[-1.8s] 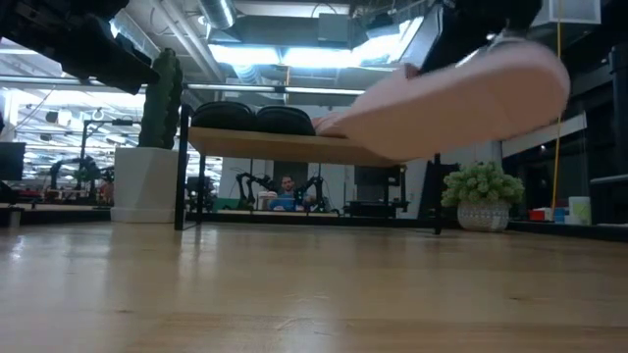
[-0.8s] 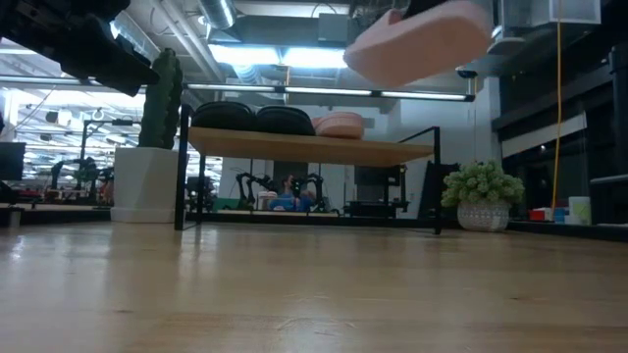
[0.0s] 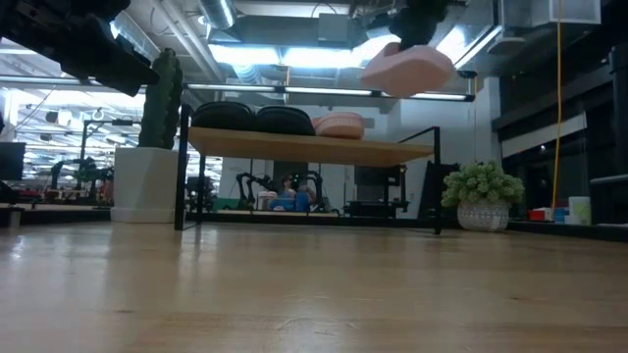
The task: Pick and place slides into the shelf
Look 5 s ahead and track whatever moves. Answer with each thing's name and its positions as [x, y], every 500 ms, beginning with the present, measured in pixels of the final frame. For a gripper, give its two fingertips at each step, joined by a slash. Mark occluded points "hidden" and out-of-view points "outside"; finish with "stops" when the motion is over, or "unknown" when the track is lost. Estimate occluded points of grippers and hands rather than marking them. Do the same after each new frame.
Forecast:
pink slide sandal: [407, 70] [391, 95] [379, 113] [385, 109] [386, 109] [392, 116] [395, 119] [391, 124] stops
robot's right gripper: [404, 50]/[404, 50] [388, 75]/[388, 75] [376, 94]/[376, 93] [380, 91]/[380, 91] [383, 90]/[383, 90] [385, 98]/[385, 98] [383, 104]/[383, 104] [376, 108]/[377, 107] [377, 115]/[377, 115] stops

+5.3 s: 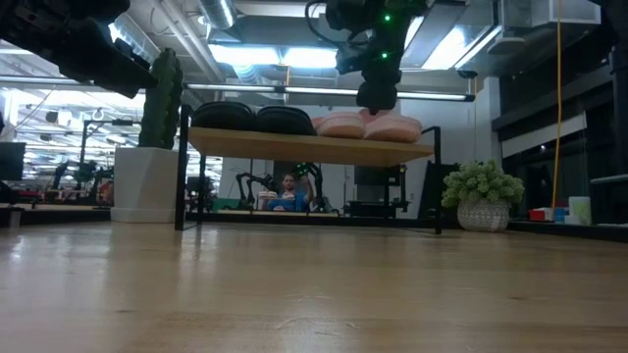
robot's left gripper: [156, 82]/[156, 82] [156, 82]/[156, 82] [156, 82]/[156, 82] [156, 82]/[156, 82] [156, 82]/[156, 82] [156, 82]/[156, 82] [154, 80]/[154, 80] [152, 59]/[152, 59] [137, 25]/[137, 25] [149, 57]/[149, 57] [155, 76]/[155, 76]
robot's right gripper: [373, 113]/[373, 113] [373, 114]/[373, 114] [372, 116]/[373, 115] [376, 119]/[377, 115] [371, 114]/[372, 110] [379, 67]/[380, 65] [393, 82]/[393, 82] [382, 76]/[382, 76] [409, 59]/[409, 59] [414, 60]/[414, 60] [420, 49]/[420, 49]

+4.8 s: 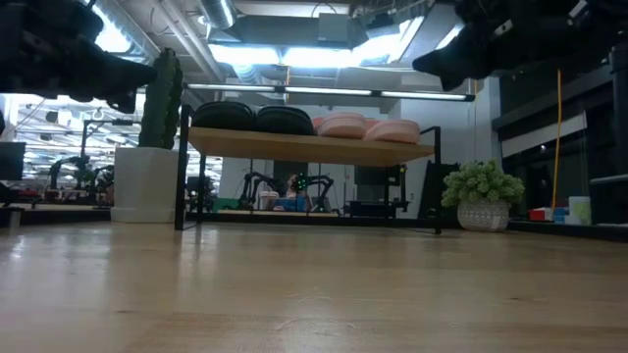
robot's right gripper: [414, 62]/[413, 63] [449, 43]/[449, 43] [469, 67]/[469, 67] [471, 80]/[471, 80] [472, 77]/[471, 79] [489, 81]/[487, 83] [511, 81]/[509, 82] stops

